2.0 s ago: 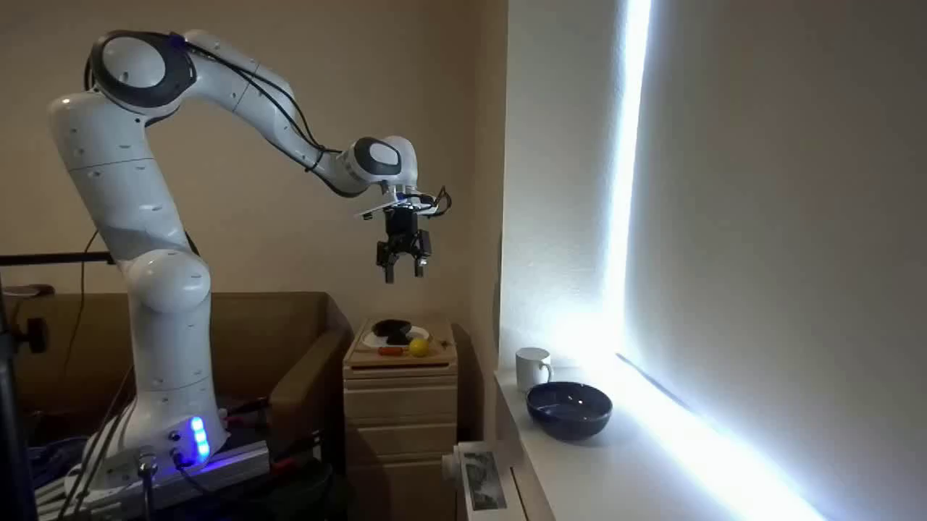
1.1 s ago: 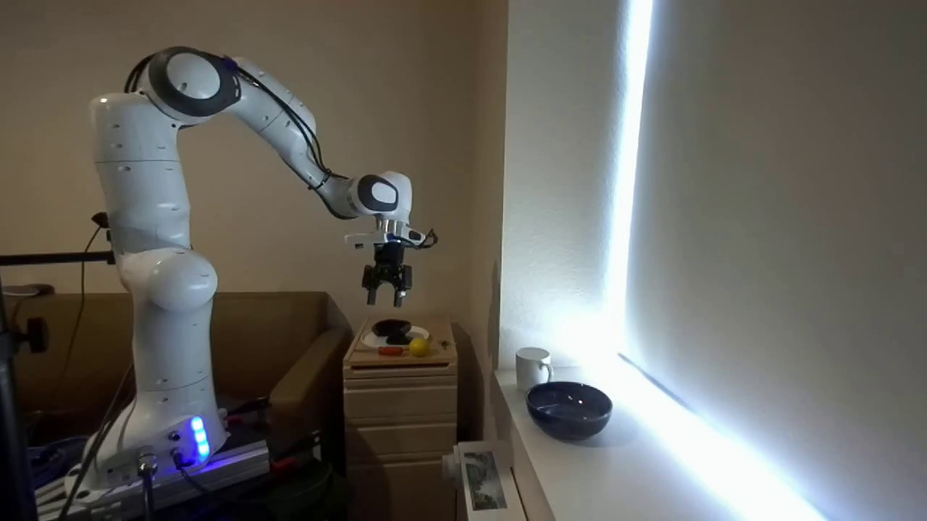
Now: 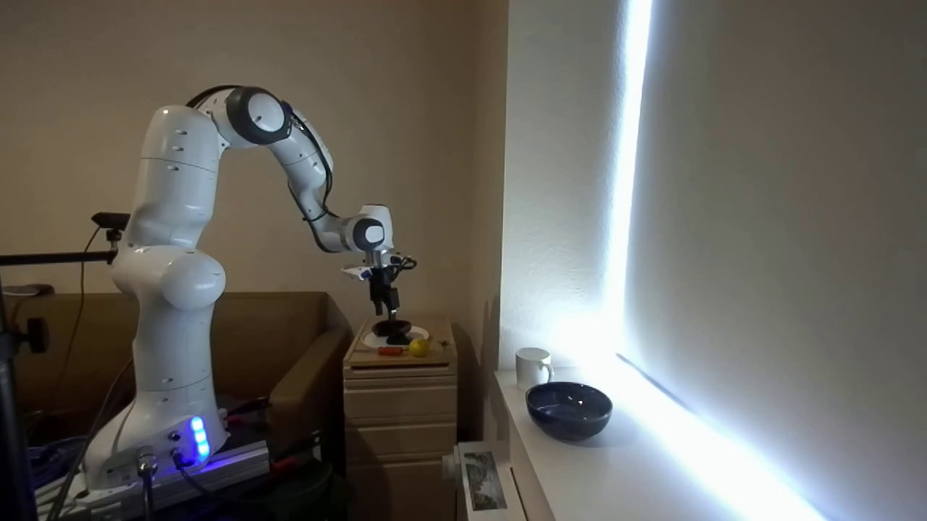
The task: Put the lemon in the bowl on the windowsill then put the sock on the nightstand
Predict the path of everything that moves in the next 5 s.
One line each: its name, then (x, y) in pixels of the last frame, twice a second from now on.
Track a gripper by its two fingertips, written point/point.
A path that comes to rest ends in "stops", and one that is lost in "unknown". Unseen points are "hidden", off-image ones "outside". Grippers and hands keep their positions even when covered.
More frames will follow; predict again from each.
yellow lemon: (419, 347) (419, 347) (419, 347) (419, 347) (419, 347) (419, 347) (422, 342) (426, 333) (430, 324) (438, 335) (444, 346)
gripper: (393, 320)/(380, 315) (397, 322)/(392, 311) (396, 326)/(398, 314) (405, 338)/(412, 324) (415, 345)/(425, 331) (415, 350)/(427, 337) (414, 353)/(423, 344) (419, 349)/(428, 342) (424, 329)/(434, 323) (427, 338)/(445, 333) (433, 351)/(457, 348)

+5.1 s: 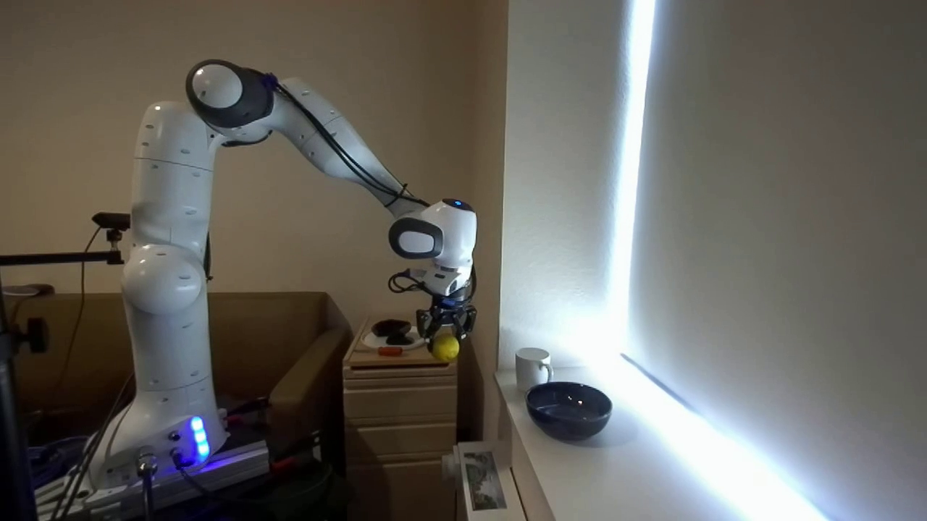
yellow lemon: (445, 347) (488, 358) (550, 376) (580, 399) stops
gripper: (432, 350)/(456, 347) (480, 354)/(505, 348) (553, 373)/(580, 367) (574, 402)/(600, 401) (576, 409)/(599, 412) (574, 388)/(606, 393) (569, 324)/(608, 325) (501, 302)/(539, 305) (472, 307)/(509, 311) (429, 320)/(460, 326) (392, 322)/(419, 322)

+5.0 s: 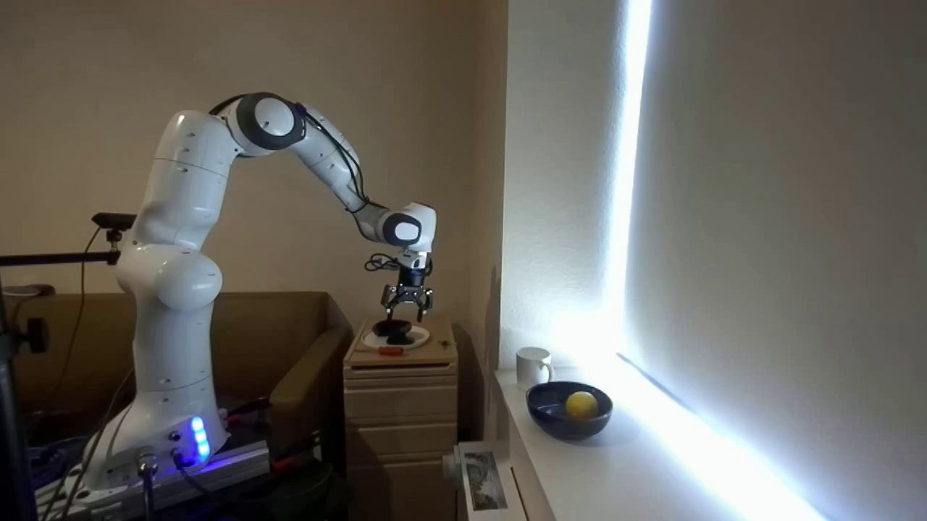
gripper: (392, 322)/(419, 322) (373, 325)/(397, 325) (351, 321)/(371, 315) (370, 318)/(389, 309) (385, 328)/(402, 316) (388, 324)/(403, 316) (396, 328)/(402, 325) (402, 319)/(402, 319) (397, 306)/(400, 305) (380, 316)/(396, 316) (382, 328)/(403, 323)

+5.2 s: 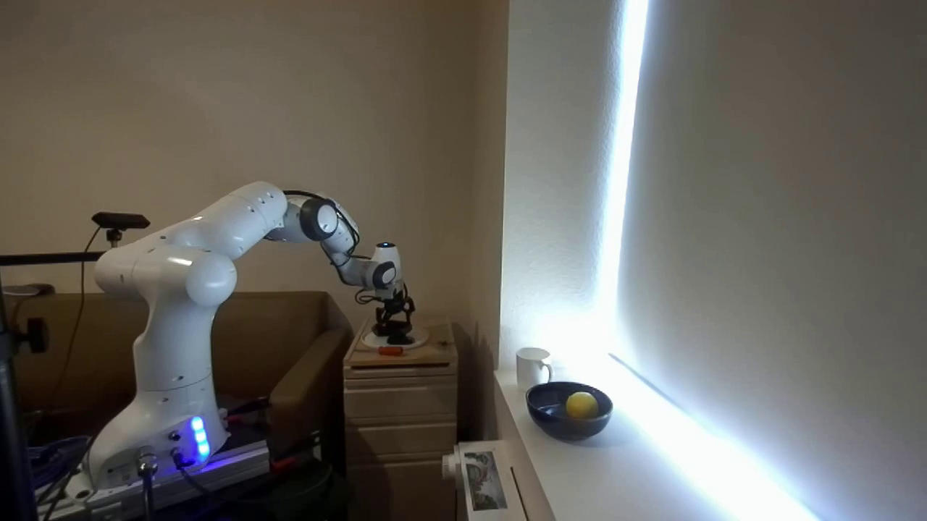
dark sock: (392, 331) (392, 331) (392, 331) (392, 331) (394, 329) (405, 315) (415, 309) (415, 325) (420, 337) (431, 333) (432, 329)
gripper: (388, 331)/(407, 322) (397, 332)/(416, 322) (399, 333)/(414, 327) (404, 331)/(408, 330) (403, 330)/(404, 330) (412, 298)/(413, 298) (422, 285)/(423, 285) (420, 301)/(421, 301) (424, 318)/(425, 318) (434, 313)/(435, 313) (435, 306)/(436, 305)

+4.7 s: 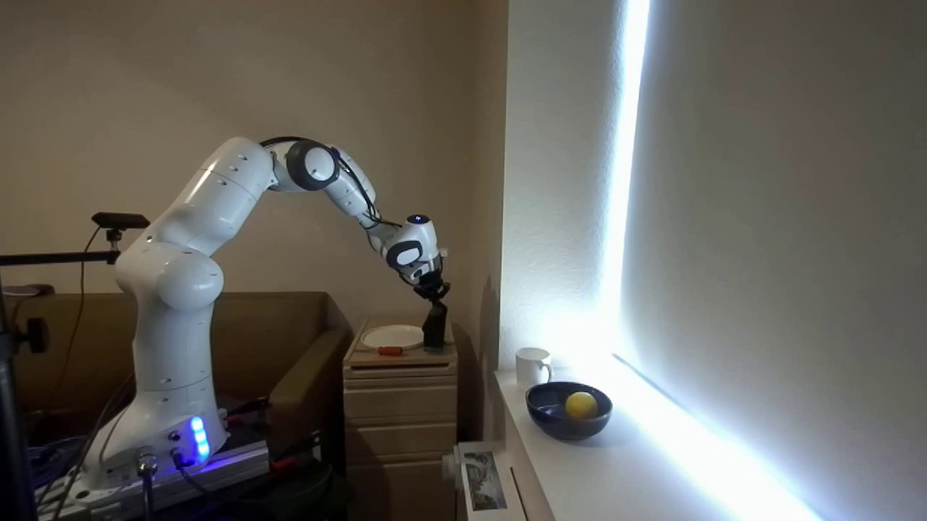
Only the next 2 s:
dark sock: (435, 326) (430, 332) (432, 340) stops
gripper: (436, 306)/(437, 306) (433, 313)/(434, 313) (434, 333)/(435, 333) (428, 339)/(432, 339) (424, 324)/(440, 324)

